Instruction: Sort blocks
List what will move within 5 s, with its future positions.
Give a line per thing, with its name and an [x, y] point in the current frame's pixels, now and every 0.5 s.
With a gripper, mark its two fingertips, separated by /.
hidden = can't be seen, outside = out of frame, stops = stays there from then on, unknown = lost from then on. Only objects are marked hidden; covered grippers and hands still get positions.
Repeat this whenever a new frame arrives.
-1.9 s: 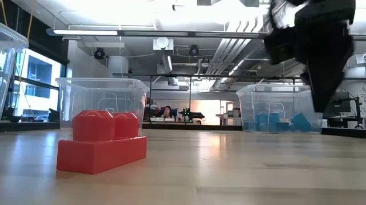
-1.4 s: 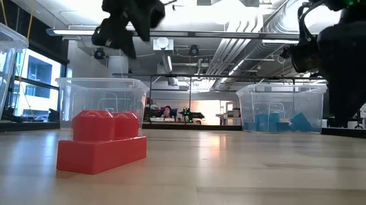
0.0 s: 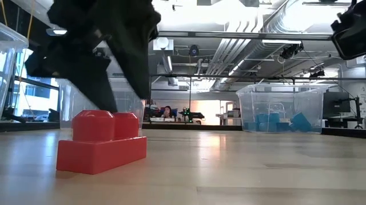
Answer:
red toy block: [102, 142] [91, 142] [150, 77] [109, 38] [121, 90] [128, 114] stops
robot's left gripper: [117, 112]/[144, 95] [108, 154]/[137, 145] [160, 103]/[171, 96] [116, 36]/[121, 36] [128, 52]/[136, 48] [139, 6]/outside outside [98, 15]/[98, 13] [100, 21]/[99, 19] stops
robot's right gripper: [355, 68]/outside [359, 68]/outside [356, 73]/outside [319, 47]/[334, 81] [295, 20]/[307, 54] outside/[296, 35] outside/[287, 28] outside [247, 16]/[247, 16] outside [286, 7]/[286, 7]

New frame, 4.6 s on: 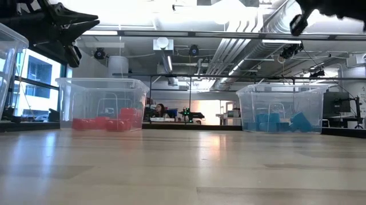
robot's left gripper: [100, 21]/[99, 20] [100, 21]/[99, 20] [100, 21]/[99, 20] [100, 21]/[99, 20] [92, 28]/[91, 27] [91, 47]/[91, 45] stops
robot's right gripper: outside [287, 12]/[287, 12] [288, 60]/[288, 60] [295, 89]/[295, 89] [298, 38]/[298, 38] [298, 43]/[298, 43] [298, 47]/[298, 47] stops

